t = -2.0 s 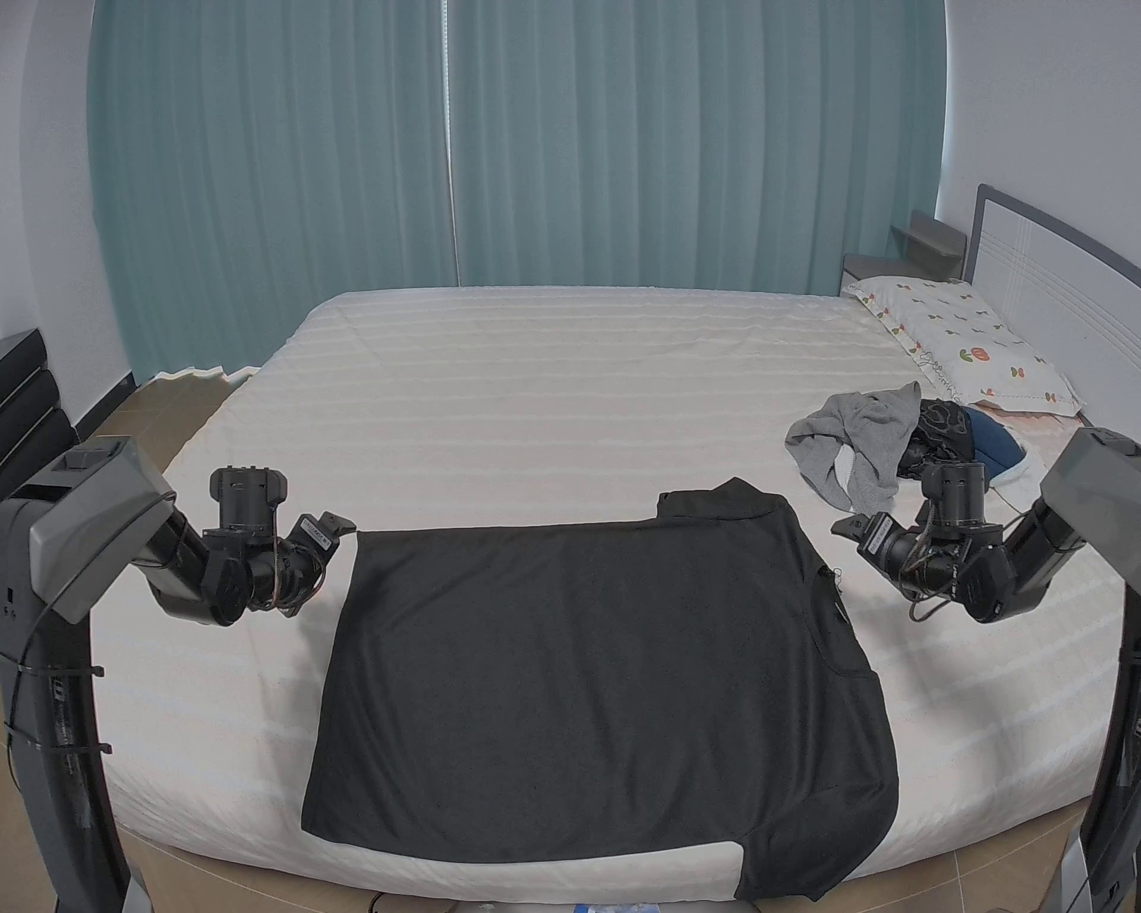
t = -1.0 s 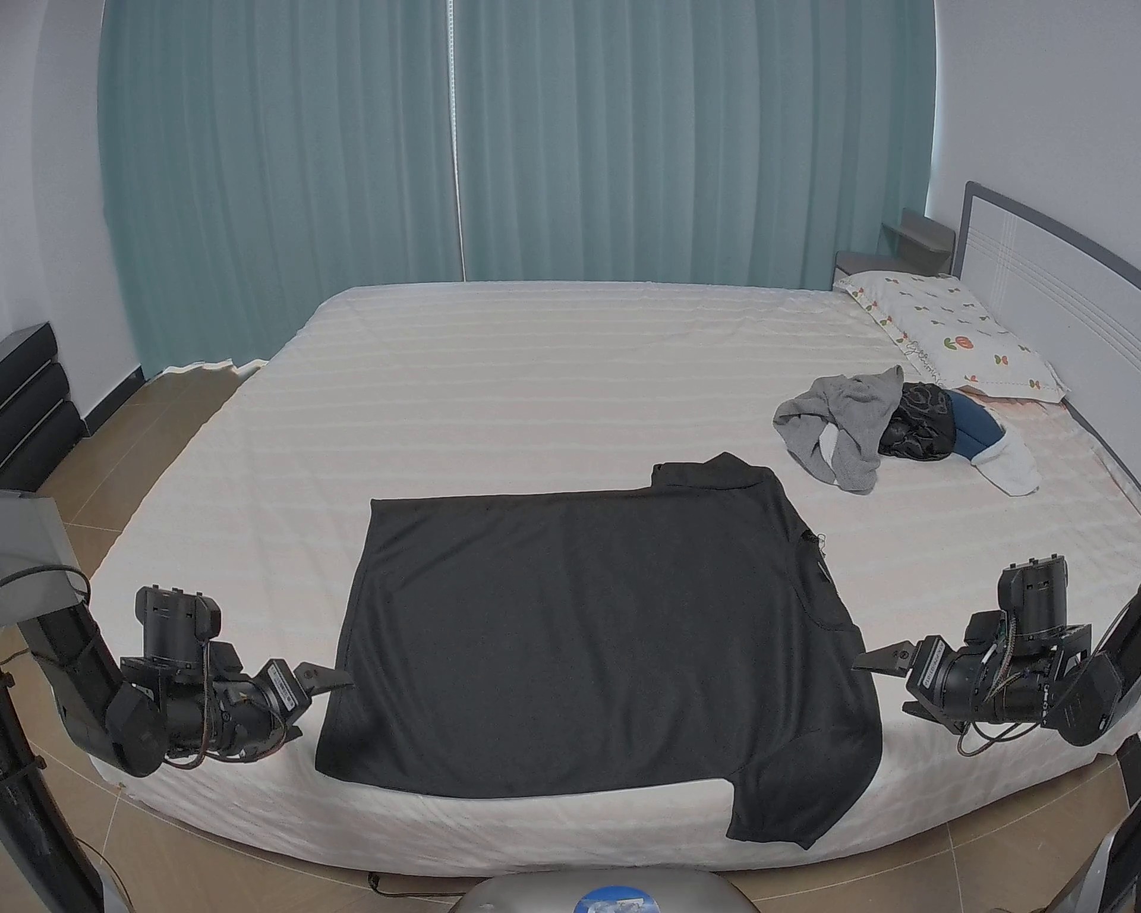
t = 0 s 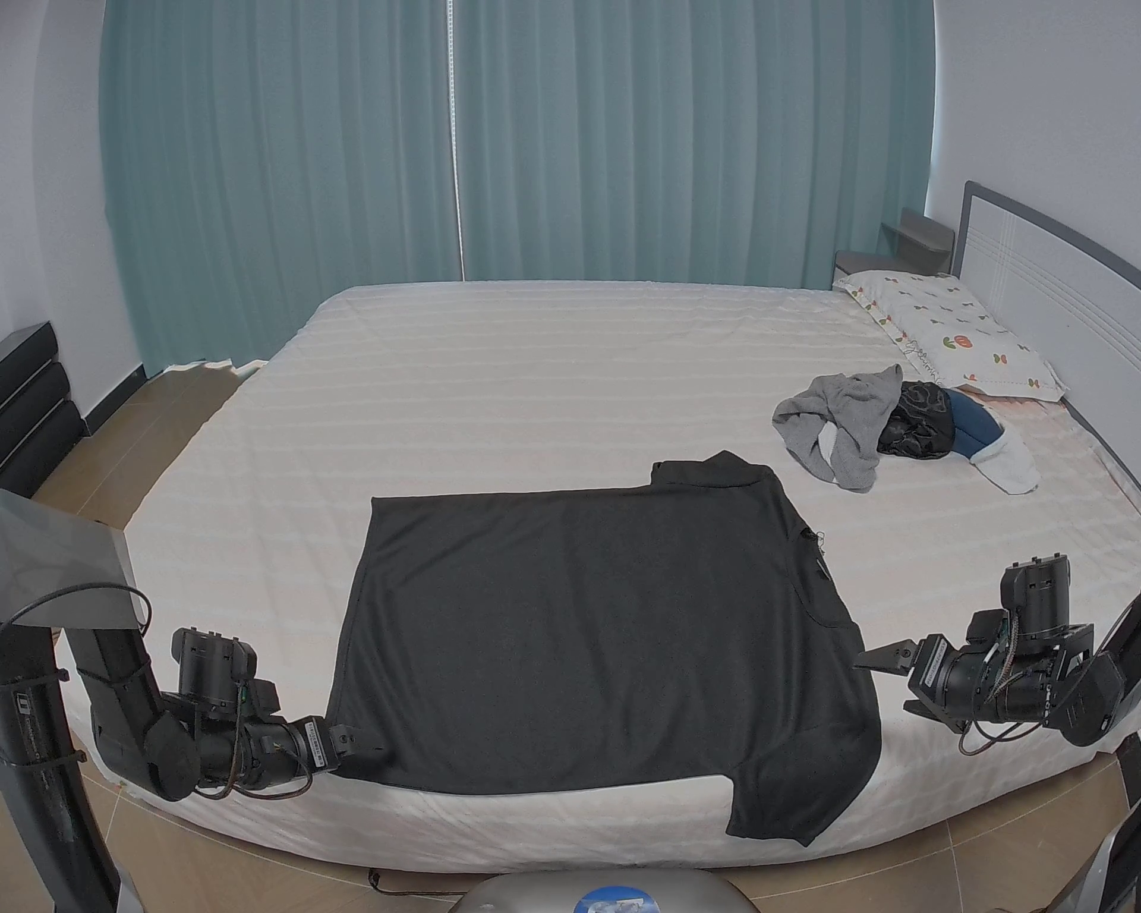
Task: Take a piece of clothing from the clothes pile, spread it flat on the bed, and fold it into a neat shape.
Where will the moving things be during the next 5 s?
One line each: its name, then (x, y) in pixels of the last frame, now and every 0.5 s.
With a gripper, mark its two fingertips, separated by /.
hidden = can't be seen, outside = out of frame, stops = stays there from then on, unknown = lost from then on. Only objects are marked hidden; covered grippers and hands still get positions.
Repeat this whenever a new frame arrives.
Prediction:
robot's left gripper: (318, 761)/(380, 742) (340, 755)/(362, 749) (342, 763)/(346, 762) stops
robot's right gripper: (861, 653)/(908, 696) (869, 646)/(913, 691) (876, 651)/(920, 696) (855, 678)/(902, 720) (845, 678)/(886, 715) (868, 668)/(870, 671) (861, 630)/(866, 635) (850, 630)/(892, 674) (831, 717)/(875, 745) (826, 713)/(870, 741) (829, 704)/(872, 732)

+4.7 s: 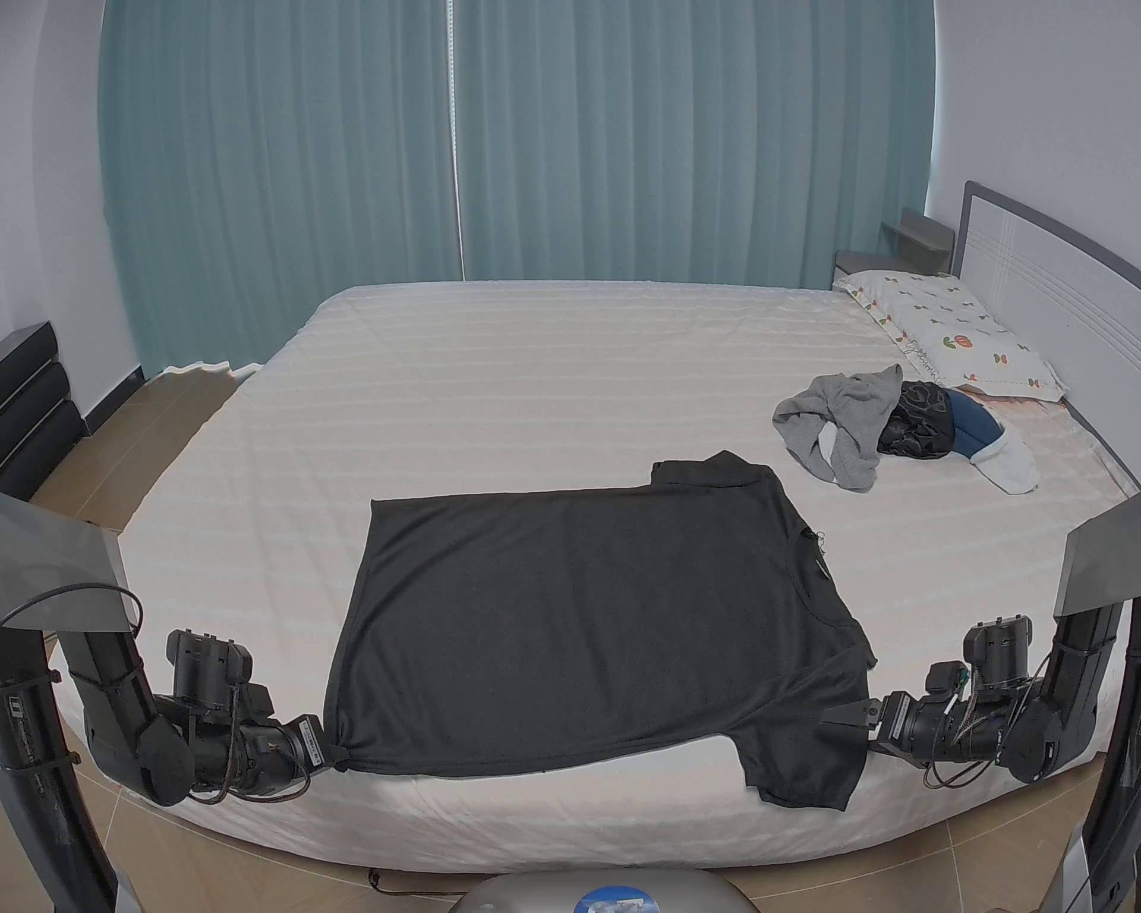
black t-shirt: (610, 631) (610, 631) (610, 631) (610, 640) (610, 649) (610, 658) (608, 677) (606, 686) (604, 661) (603, 652) (603, 648)
robot's left gripper: (343, 757)/(346, 755) (343, 756)/(346, 755) (343, 751)/(346, 749) (328, 745)/(332, 743) (323, 756)/(327, 754) (311, 790)/(315, 789) (295, 811)/(300, 811) (283, 807)/(288, 808) (288, 723)/(292, 722) (303, 680)/(307, 679) (285, 718)/(290, 717)
robot's right gripper: (827, 708)/(870, 735) (838, 709)/(865, 728) (865, 720)/(868, 721) (890, 742)/(893, 743) (898, 759)/(901, 760) (913, 787)/(916, 788) (927, 807)/(930, 807) (935, 790)/(938, 790) (932, 697)/(935, 698) (909, 656)/(912, 657) (916, 649)/(919, 650)

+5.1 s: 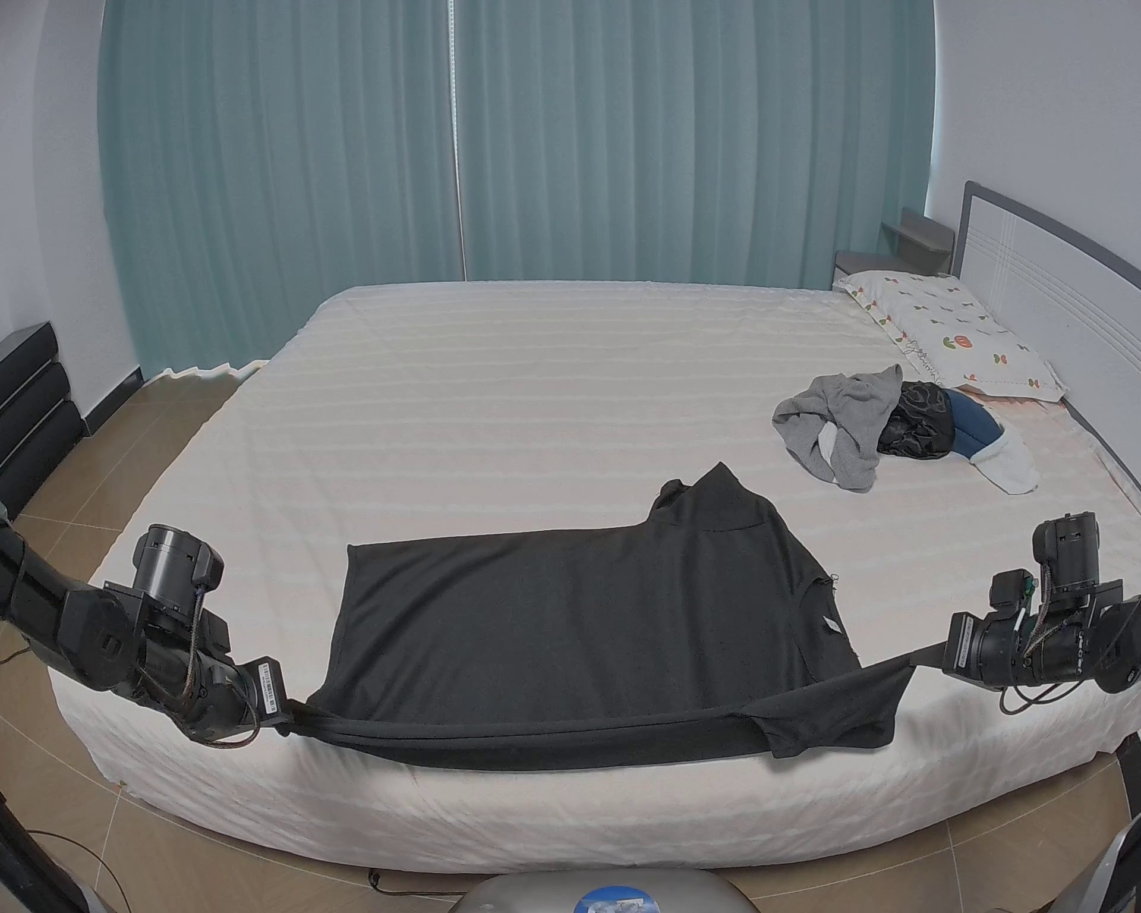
robot's left gripper: (284, 722)/(288, 721) (306, 688)/(310, 686) (333, 670)/(337, 667) (309, 686)/(369, 646) (291, 693)/(342, 635) (300, 703)/(340, 635) (301, 713)/(341, 645) stops
robot's right gripper: (918, 649)/(921, 650) (902, 633)/(905, 634) (858, 624)/(861, 626) (822, 604)/(871, 637) (831, 625)/(878, 683) (806, 647)/(851, 706) (796, 646)/(839, 706) (821, 683)/(823, 686) (827, 685)/(833, 694) (813, 651)/(856, 712) (831, 628)/(871, 692)

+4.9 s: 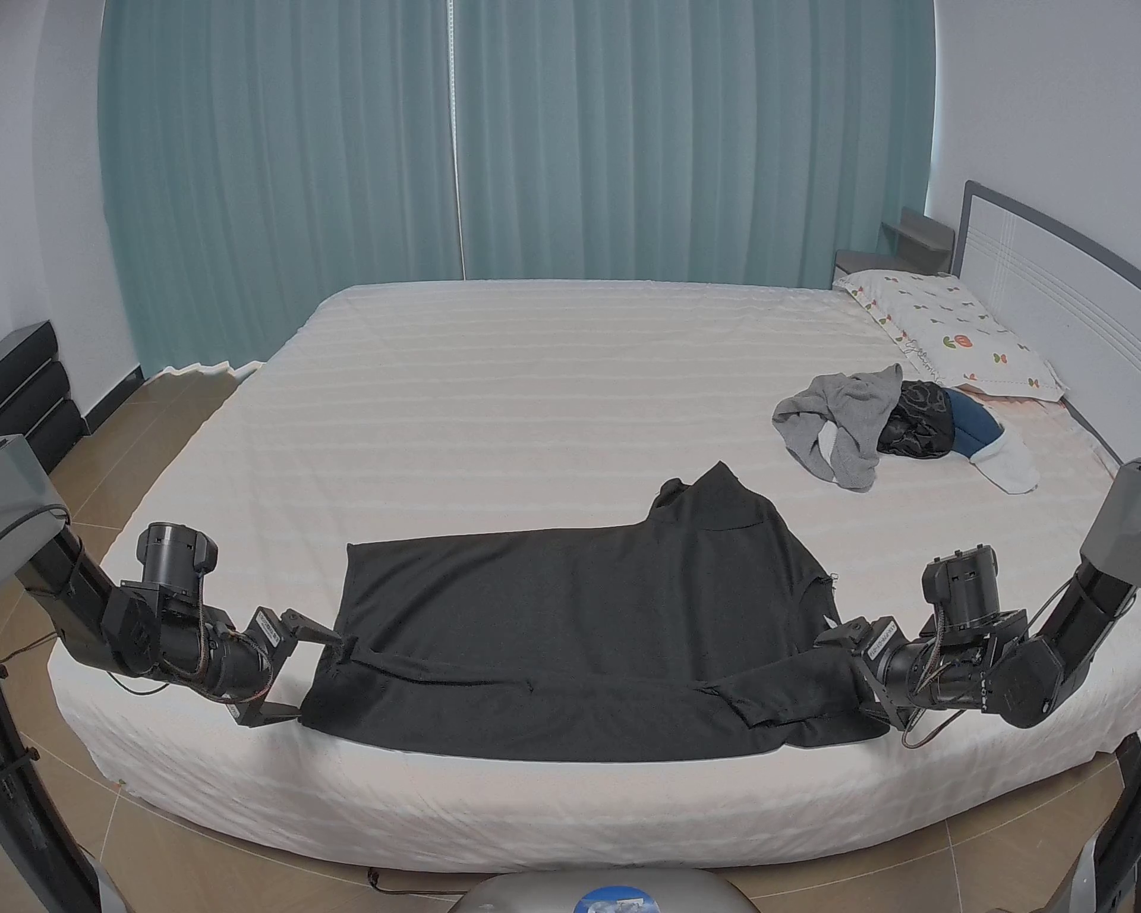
black t-shirt: (603, 644) (593, 653) (583, 663) (576, 671) stops
robot's left gripper: (302, 712)/(342, 644) (300, 706)/(339, 638) (277, 678)/(324, 618) (273, 670)/(335, 642) (304, 667)/(308, 665) (296, 669)/(300, 667) (297, 670)/(301, 668) (295, 666)/(299, 664) (285, 670)/(289, 667) (264, 678)/(268, 676) (236, 703)/(240, 700)
robot's right gripper: (828, 630)/(868, 694) (833, 626)/(872, 691) (830, 634)/(871, 696) (829, 632)/(871, 693) (828, 637)/(871, 697) (806, 634)/(855, 681) (782, 653)/(834, 678) (791, 668)/(823, 679) (821, 654)/(823, 655) (846, 653)/(849, 654) (869, 672)/(871, 673)

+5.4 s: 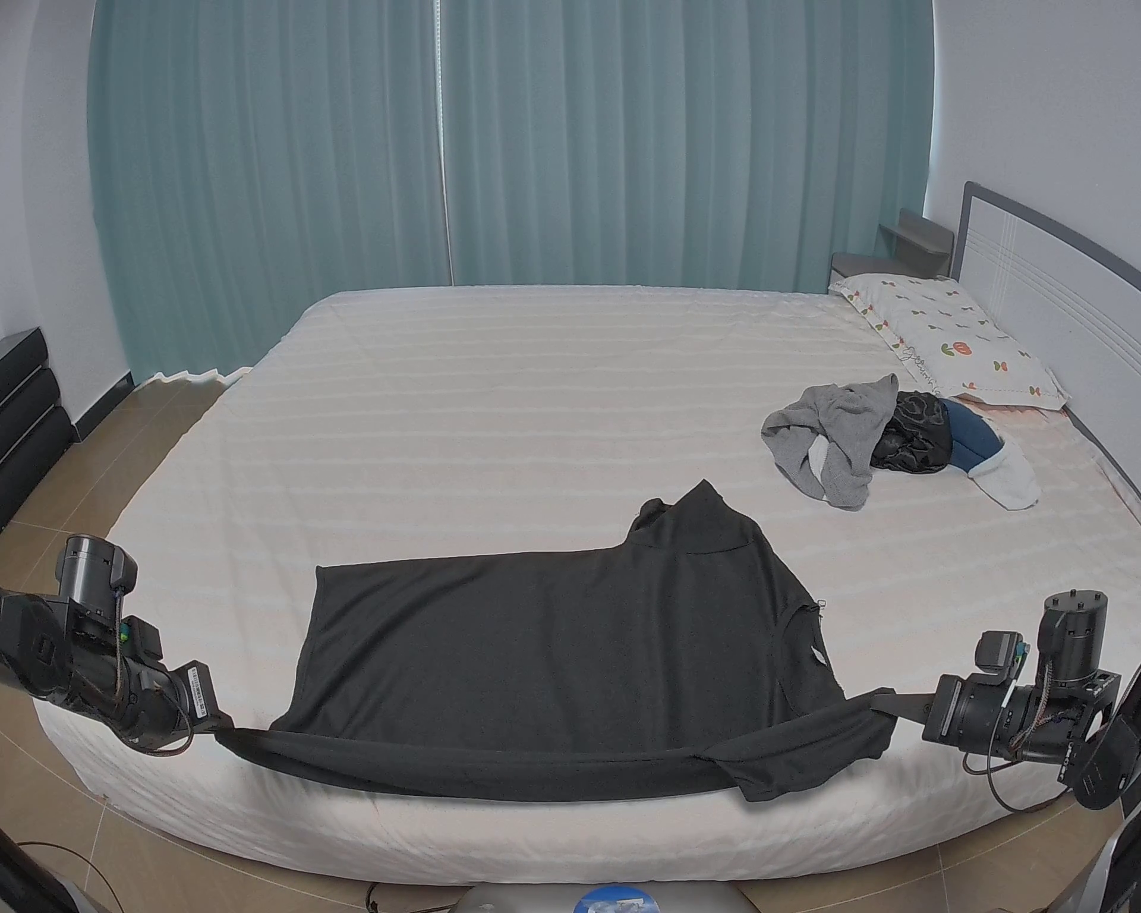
black t-shirt: (574, 674) (574, 675) (575, 676) (576, 675) (576, 674) (576, 674) (578, 674) (595, 682) (597, 696) stops
robot's left gripper: (226, 730)/(230, 728) (227, 734)/(232, 732) (269, 711)/(274, 709) (282, 704)/(286, 702) (269, 719)/(319, 693) (263, 718)/(319, 667) (255, 722)/(301, 661) (255, 724)/(301, 663) (261, 695)/(308, 635) (297, 621)/(344, 565) (320, 603)/(365, 558)
robot's right gripper: (879, 695)/(882, 695) (877, 701)/(879, 701) (841, 674)/(844, 675) (834, 673)/(836, 674) (825, 677)/(842, 685) (841, 628)/(886, 662) (851, 615)/(889, 662) (848, 617)/(886, 663) (842, 617)/(881, 663) (836, 620)/(877, 665) (832, 622)/(873, 667)

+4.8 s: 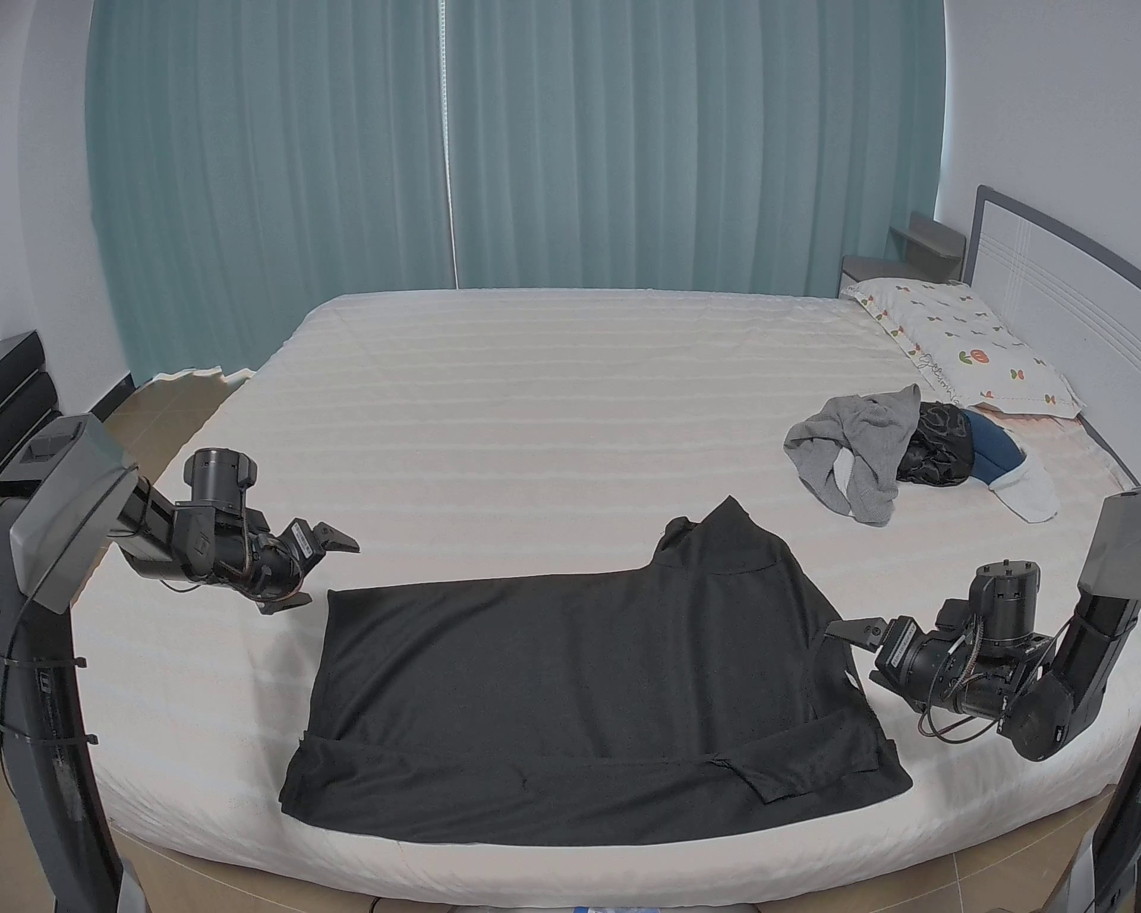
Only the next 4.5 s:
black t-shirt: (597, 703) (597, 703) (596, 700) (594, 697) (594, 695) (594, 695) (590, 686) stops
robot's left gripper: (313, 598)/(360, 551) (329, 607)/(373, 565) (339, 581)/(342, 578) (330, 561)/(332, 558) (326, 556)/(329, 553) (326, 557)/(329, 554) (319, 552)/(322, 549) (309, 541)/(312, 537) stops
robot's right gripper: (833, 621)/(874, 666) (832, 622)/(872, 667) (818, 577)/(859, 623) (775, 512)/(822, 550) (755, 513)/(803, 543) (773, 534)/(775, 535) (791, 502)/(793, 503) (812, 479)/(814, 481) (818, 492)/(820, 494) (830, 496)/(832, 498)

